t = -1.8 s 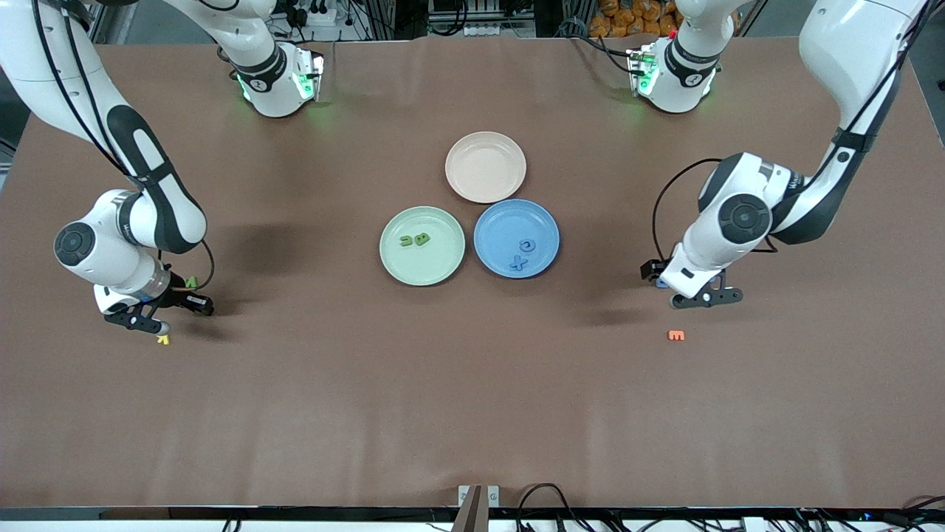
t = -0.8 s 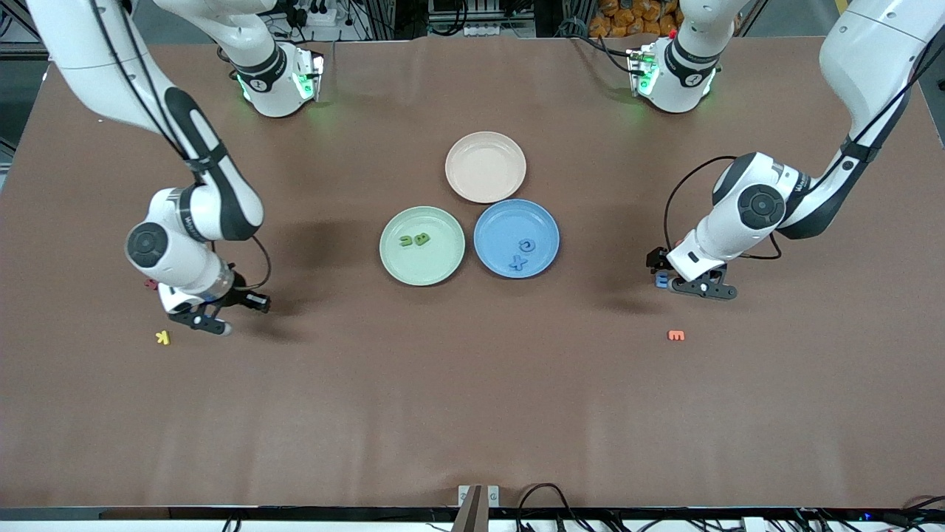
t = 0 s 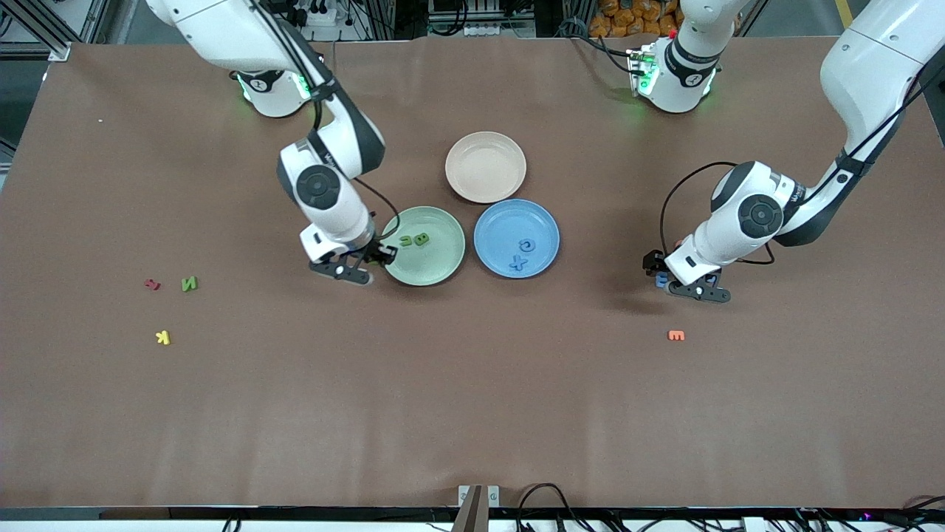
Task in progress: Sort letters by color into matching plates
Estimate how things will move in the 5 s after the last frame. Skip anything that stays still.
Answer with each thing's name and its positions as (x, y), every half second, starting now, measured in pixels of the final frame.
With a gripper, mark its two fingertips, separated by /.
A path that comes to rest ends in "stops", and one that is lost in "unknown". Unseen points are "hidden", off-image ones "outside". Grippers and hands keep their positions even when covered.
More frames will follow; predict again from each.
robot's left gripper: (649, 272)/(682, 278) (649, 272)/(680, 278) (648, 274)/(679, 280) (651, 277)/(675, 282) (648, 277)/(659, 279) (653, 279)/(664, 280) (627, 272)/(639, 272) (578, 254)/(590, 251) (535, 241)/(546, 238) (509, 240)/(523, 234) (505, 254)/(540, 238)
robot's right gripper: (370, 259)/(384, 262) (394, 244)/(407, 248) (388, 243)/(417, 249) (362, 258)/(398, 266) (290, 286)/(325, 296) (220, 292)/(255, 304) (173, 284)/(207, 296) (161, 279)/(195, 292) (164, 276)/(197, 288) (169, 277)/(204, 285) (171, 281)/(208, 285)

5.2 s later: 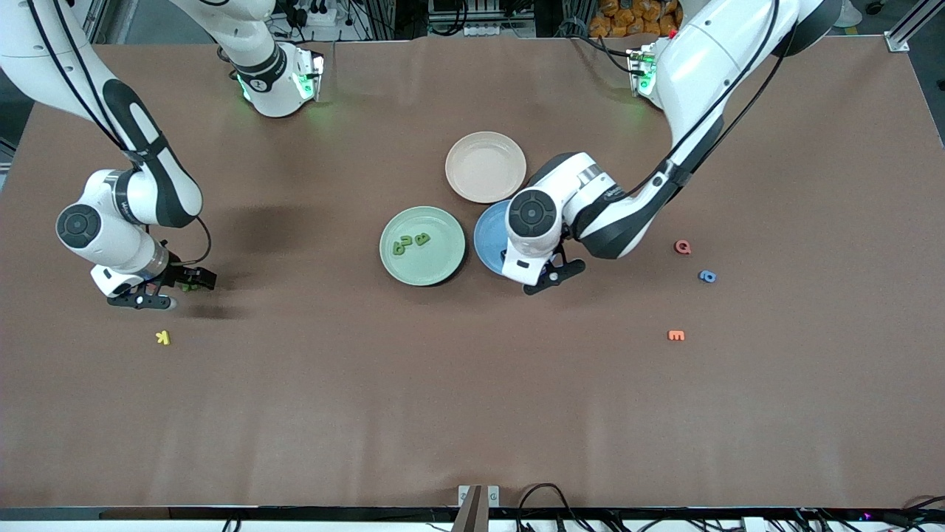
green letter N: (189, 284) (189, 284) (189, 284) (189, 284) (189, 284) (189, 284) (191, 284) (202, 286) (239, 288) (284, 282) (342, 269)
robot's left gripper: (517, 259)/(553, 242) (554, 267)/(593, 252) (595, 273)/(638, 261) (648, 277)/(692, 264) (672, 277)/(713, 267) (696, 276)/(734, 267) (709, 269)/(746, 261) (703, 265)/(741, 266) (693, 267)/(731, 273) (698, 266)/(734, 279) (698, 267)/(734, 280)
robot's right gripper: (174, 283)/(211, 286) (174, 286)/(211, 283) (174, 285)/(211, 282) (178, 282)/(215, 278) (185, 285)/(211, 282) (185, 285)/(206, 283) (189, 285)/(202, 283) (195, 287)/(208, 286) (240, 288)/(252, 288) (284, 283)/(297, 284) (342, 270)/(355, 271)

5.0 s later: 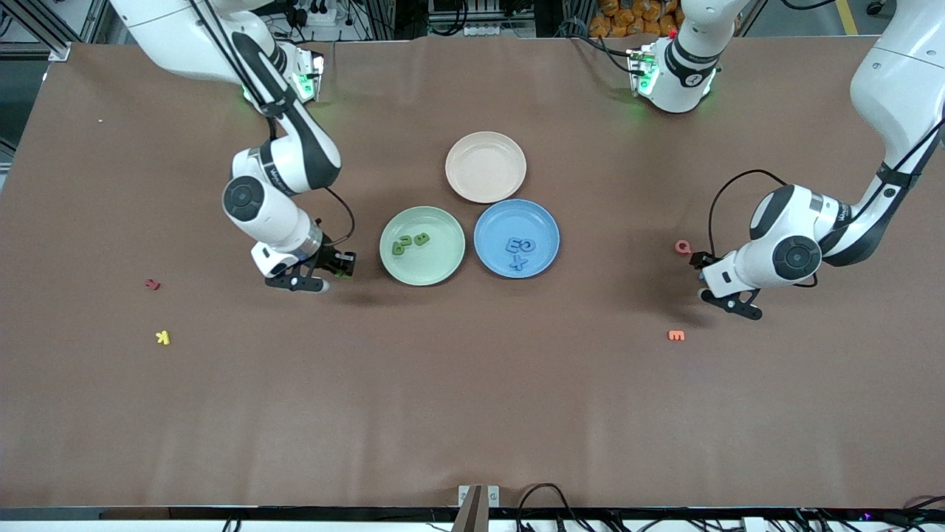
green letter N: (338, 270) (388, 255) (415, 243) (423, 249) stops
robot's left gripper: (698, 267)/(734, 280) (697, 267)/(734, 281) (699, 269)/(729, 280) (700, 270)/(727, 280) (703, 271)/(725, 279) (706, 273)/(721, 278) (709, 275)/(723, 280) (694, 282)/(708, 287) (625, 268)/(641, 270) (558, 244)/(573, 243) (518, 235)/(533, 232)
robot's right gripper: (338, 270)/(351, 272) (385, 251)/(398, 253) (413, 239)/(426, 241) (404, 239)/(435, 243) (371, 253)/(406, 260) (300, 285)/(336, 291) (228, 298)/(265, 302) (193, 298)/(231, 301) (160, 293)/(201, 297) (118, 268)/(165, 271) (66, 255)/(120, 258)

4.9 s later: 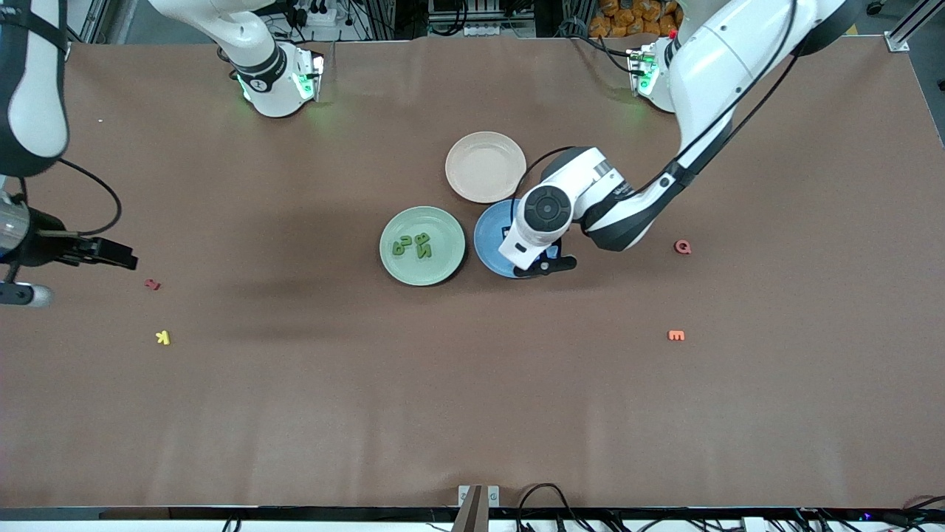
robot's left gripper: (524, 235)/(539, 232) (507, 238)/(530, 233) (496, 258)/(534, 248) (505, 274)/(547, 264) (542, 276)/(591, 268) (624, 262)/(678, 256) (699, 249)/(758, 246) (743, 227)/(804, 224) (785, 202)/(846, 198) (799, 197)/(860, 192) (802, 195)/(862, 192)
robot's right gripper: (83, 260)/(134, 264) (45, 252)/(102, 255) (30, 241)/(89, 243) (46, 216)/(104, 215) (61, 210)/(117, 208) (60, 206)/(116, 204) (46, 210)/(104, 208) stops

